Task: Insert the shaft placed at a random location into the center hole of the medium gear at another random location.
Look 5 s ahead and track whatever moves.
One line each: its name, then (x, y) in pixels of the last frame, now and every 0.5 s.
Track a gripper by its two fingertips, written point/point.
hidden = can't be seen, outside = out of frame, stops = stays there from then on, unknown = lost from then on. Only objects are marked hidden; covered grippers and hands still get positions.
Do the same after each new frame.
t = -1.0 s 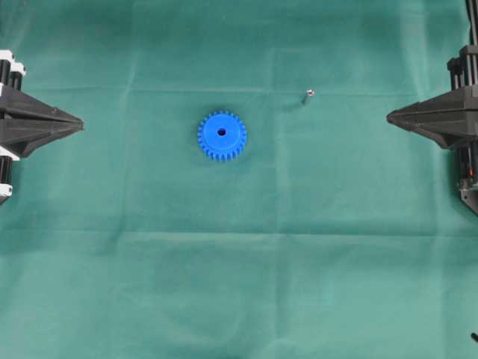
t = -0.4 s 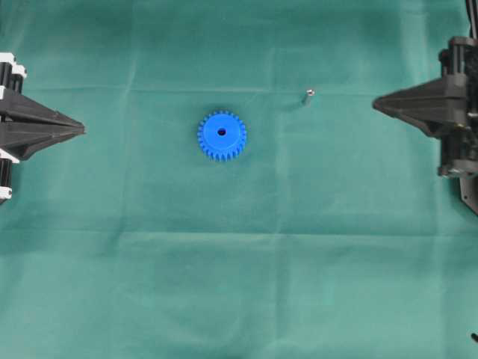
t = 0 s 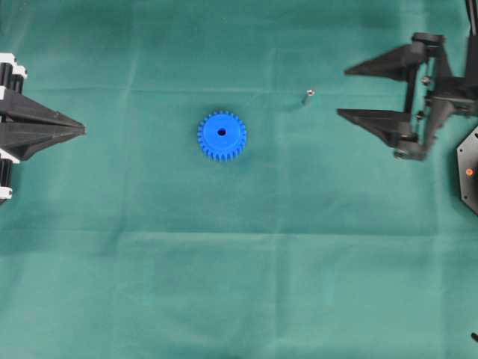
small metal shaft: (308, 96) (308, 96) (308, 96) (306, 94) (306, 82) (303, 80) (287, 86) (236, 105) (214, 115) stops
robot's right gripper: (333, 116)/(341, 65) (304, 107)/(316, 66) (298, 105)/(310, 71) (301, 91)/(303, 86) (301, 80)/(303, 74) (303, 71)/(305, 65) (286, 80)/(288, 74) (218, 103)/(219, 97) (206, 110)/(207, 103) (206, 118)/(208, 112) (205, 115)/(206, 109)

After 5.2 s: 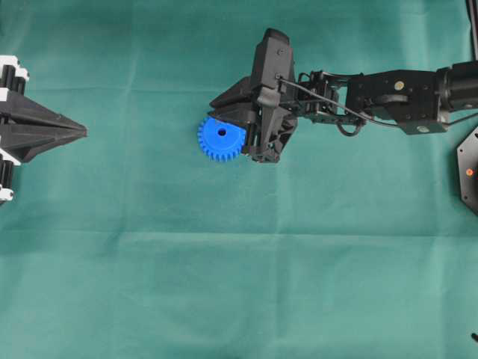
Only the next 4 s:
small metal shaft: (214, 114) (215, 123) (214, 123) (214, 117) (217, 124) (220, 129) (222, 131) stops
robot's right gripper: (205, 110)/(206, 104) (207, 120)/(208, 115) (206, 121)/(207, 115) (207, 115)/(208, 108) (209, 122)/(210, 117) (212, 129)/(213, 124) (213, 130)/(214, 124) (208, 148)/(216, 107) (211, 139)/(218, 97)

